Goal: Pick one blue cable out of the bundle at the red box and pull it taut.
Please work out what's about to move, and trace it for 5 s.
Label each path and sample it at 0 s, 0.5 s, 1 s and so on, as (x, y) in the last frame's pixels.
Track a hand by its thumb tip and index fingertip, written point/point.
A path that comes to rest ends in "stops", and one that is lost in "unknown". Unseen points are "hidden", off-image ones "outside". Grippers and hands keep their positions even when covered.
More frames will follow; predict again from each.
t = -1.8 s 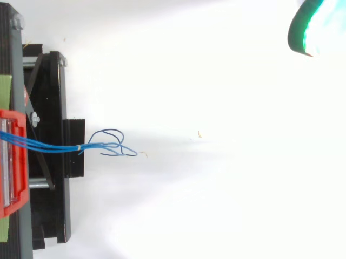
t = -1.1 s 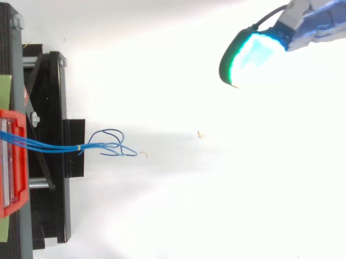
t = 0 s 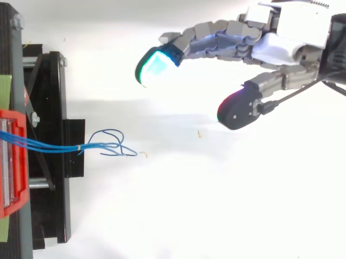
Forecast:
robot hand: (221, 120)/(142, 84) (133, 153)/(85, 129) (115, 186)/(68, 162) (107, 198)/(60, 175) (105, 198)/(57, 176) (103, 195)/(58, 173) (102, 189)/(64, 165) (101, 183)/(70, 156) (97, 179)/(74, 155) (90, 176)/(74, 160) (85, 175)/(72, 161)

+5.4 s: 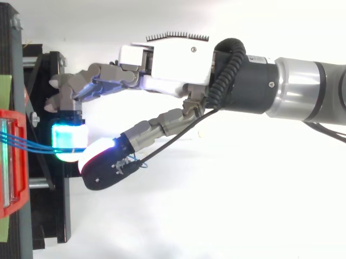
blue cable: (82, 149) (81, 147) (79, 145) (78, 146) (78, 145) (80, 145) (81, 142) (81, 143) (82, 145) (86, 146) (90, 147)
blue cable: (77, 151) (75, 148) (74, 146) (73, 147) (74, 146) (75, 146) (76, 144) (76, 144) (76, 146) (80, 147) (84, 148)
blue cable: (74, 152) (72, 150) (71, 148) (70, 148) (71, 148) (72, 147) (73, 145) (73, 146) (74, 148) (77, 149) (81, 150)
robot hand: (82, 178)/(69, 161) (84, 177)/(70, 153) (87, 176)/(71, 146) (70, 176)/(58, 152) (73, 180)/(59, 156) (77, 183)/(60, 158) (72, 174)/(59, 155) (68, 171)/(57, 157) (63, 170)/(54, 160) (71, 171)/(65, 161) (79, 172)/(77, 163)

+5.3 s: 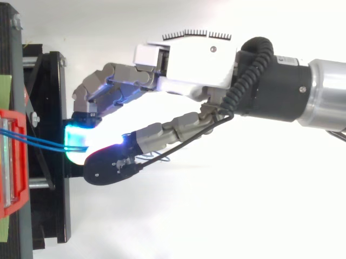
blue cable: (92, 148) (103, 146) (103, 148) (106, 148) (108, 149) (110, 149) (111, 150) (110, 152) stops
blue cable: (86, 148) (96, 147) (96, 148) (99, 150) (100, 150) (102, 150) (102, 151) (101, 154) stops
blue cable: (83, 151) (92, 149) (92, 151) (95, 152) (96, 153) (98, 153) (98, 154) (97, 156) stops
robot hand: (84, 173)/(84, 164) (95, 172)/(94, 163) (97, 174)/(95, 164) (116, 194)/(97, 166) (108, 193)/(98, 167) (102, 192)/(98, 168) (100, 195)/(95, 170) (89, 185)/(93, 171) (94, 191)/(94, 172) (101, 200)/(91, 172) (94, 192)/(91, 173)

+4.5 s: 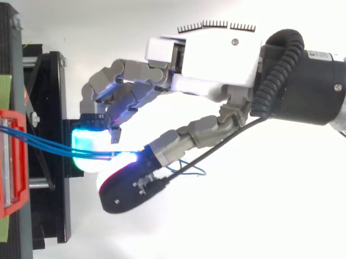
blue cable: (97, 158) (96, 158) (97, 158) (97, 159) (97, 159) (97, 160) (99, 161) (97, 161) (97, 162) (94, 164) (86, 169)
robot hand: (101, 200)/(91, 172) (94, 192)/(91, 173) (97, 197)/(92, 173) (96, 194)/(92, 173) (100, 200)/(94, 174) (90, 189)/(95, 175) (111, 206)/(98, 175) (101, 207)/(94, 176) (87, 187)/(94, 175) (93, 195)/(96, 176) (100, 203)/(99, 177)

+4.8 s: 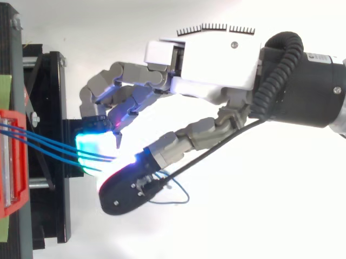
blue cable: (97, 160) (99, 161) (99, 163) (97, 165) (93, 167) (86, 175) (80, 185) (78, 182) (78, 183) (76, 183) (75, 184)
blue cable: (90, 168) (81, 170) (77, 174) (77, 174) (77, 174) (76, 174) (75, 174) stops
robot hand: (100, 202)/(98, 176) (99, 204)/(99, 178) (89, 191)/(99, 178) (92, 193)/(99, 178) (97, 199)/(100, 178) (107, 206)/(101, 177) (105, 202)/(100, 177) (86, 187)/(97, 176) (87, 188)/(97, 177) (97, 188)/(107, 176) (107, 184)/(116, 173)

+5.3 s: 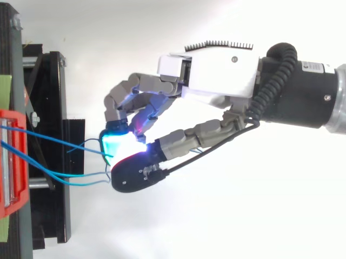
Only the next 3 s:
blue cable: (108, 155) (106, 155) (104, 157) (98, 167) (97, 169) stops
robot hand: (111, 180)/(119, 170) (111, 181)/(117, 170) (116, 183)/(119, 173) (121, 197)/(116, 187) (119, 199)/(113, 188) (117, 201)/(109, 190) (117, 201)/(109, 190)

